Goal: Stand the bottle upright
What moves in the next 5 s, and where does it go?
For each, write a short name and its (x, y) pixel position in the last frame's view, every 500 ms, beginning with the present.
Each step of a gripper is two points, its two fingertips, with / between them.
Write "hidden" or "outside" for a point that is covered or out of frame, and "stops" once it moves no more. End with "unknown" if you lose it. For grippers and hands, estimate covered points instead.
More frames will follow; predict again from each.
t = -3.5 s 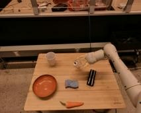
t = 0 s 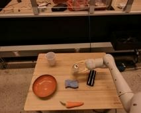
clear plastic bottle: (76, 68) (76, 70) (77, 71) (77, 69) (77, 68) (78, 68) (78, 69) (78, 70) (79, 71) (80, 72) (80, 73)
robot's right gripper: (75, 68)/(75, 67) (76, 69)/(76, 68) (77, 69)/(77, 68) (77, 67)/(77, 66) (77, 66)/(77, 65) (77, 66)/(77, 65) (78, 67)/(78, 66) (79, 68)/(78, 67) (79, 68)/(79, 68) (80, 69)/(80, 69) (81, 70)/(81, 69)

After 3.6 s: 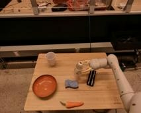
clear plastic bottle: (78, 70) (79, 71) (80, 72) (80, 73) (81, 74) (82, 74) (83, 74) (84, 75) (85, 75) stops
robot's right gripper: (79, 68)/(79, 67) (80, 69)/(79, 68) (80, 70)/(80, 69) (81, 71)/(81, 70) (82, 71)/(82, 70) (83, 72)/(83, 71) (84, 72)/(84, 71) (85, 73)/(85, 72) (86, 73)/(86, 72) (86, 74)/(86, 73) (86, 75)/(86, 72)

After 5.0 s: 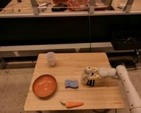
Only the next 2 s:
robot's right gripper: (86, 75)/(86, 72) (87, 77)/(86, 71) (87, 76)/(87, 73) (88, 80)/(87, 70) (88, 81)/(87, 70)

